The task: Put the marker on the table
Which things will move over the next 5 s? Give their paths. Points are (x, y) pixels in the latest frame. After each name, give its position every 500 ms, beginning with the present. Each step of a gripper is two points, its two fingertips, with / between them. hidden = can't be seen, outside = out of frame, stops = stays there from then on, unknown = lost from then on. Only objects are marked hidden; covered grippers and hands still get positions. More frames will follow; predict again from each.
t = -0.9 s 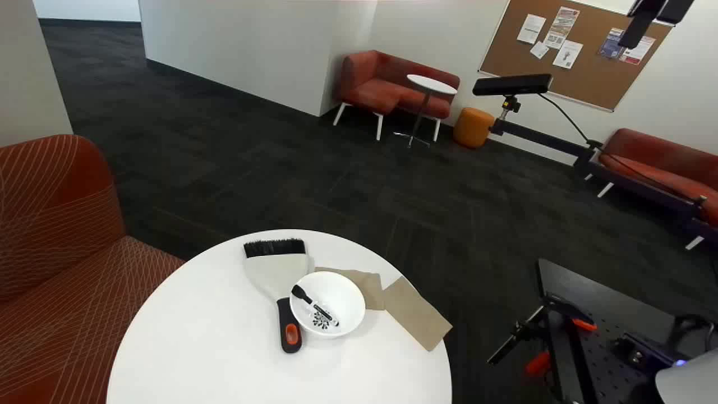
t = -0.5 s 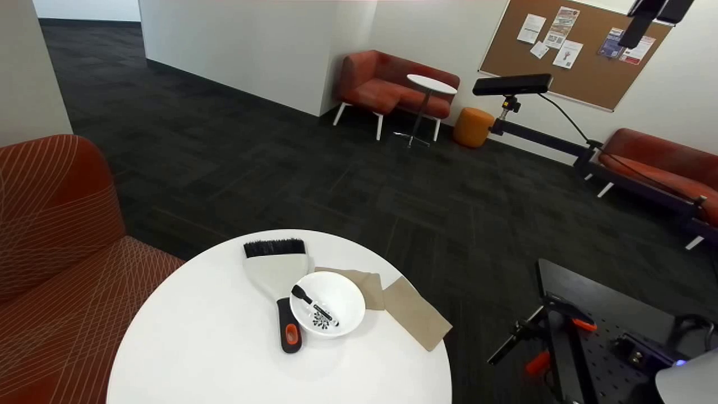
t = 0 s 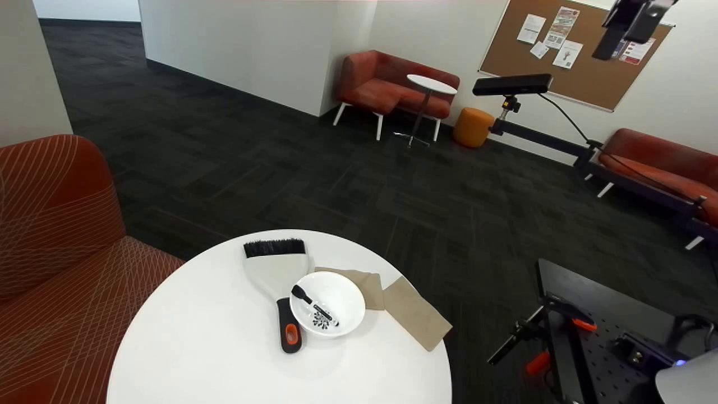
gripper: (598, 56)/(631, 41) (502, 116)/(513, 120) (434, 172)/(431, 189) (425, 192)/(422, 213) (418, 195)/(413, 218) (385, 226)/(376, 254) (363, 252)/(349, 282) (343, 271)/(333, 290) (336, 284)/(325, 306) (328, 291)/(318, 312) (321, 298)/(315, 310)

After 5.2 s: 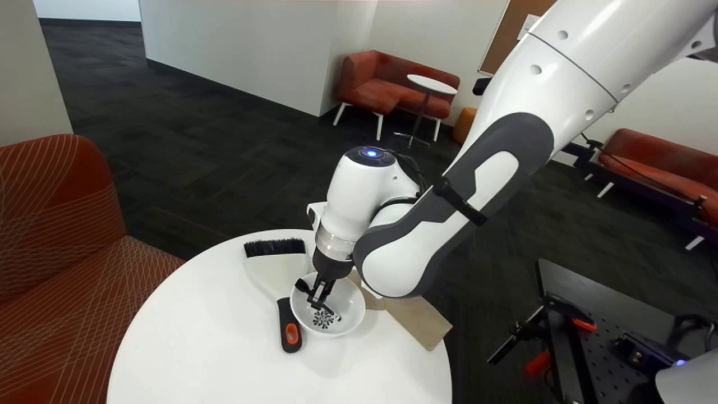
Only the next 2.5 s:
black and white marker: (319, 300) (317, 278) (314, 258) (272, 275) (243, 309) (221, 349)
gripper: (319, 301)/(316, 306) (319, 279)/(317, 284) (314, 261)/(312, 266) (274, 272)/(272, 278) (244, 312)/(242, 318) (224, 329)/(219, 346)

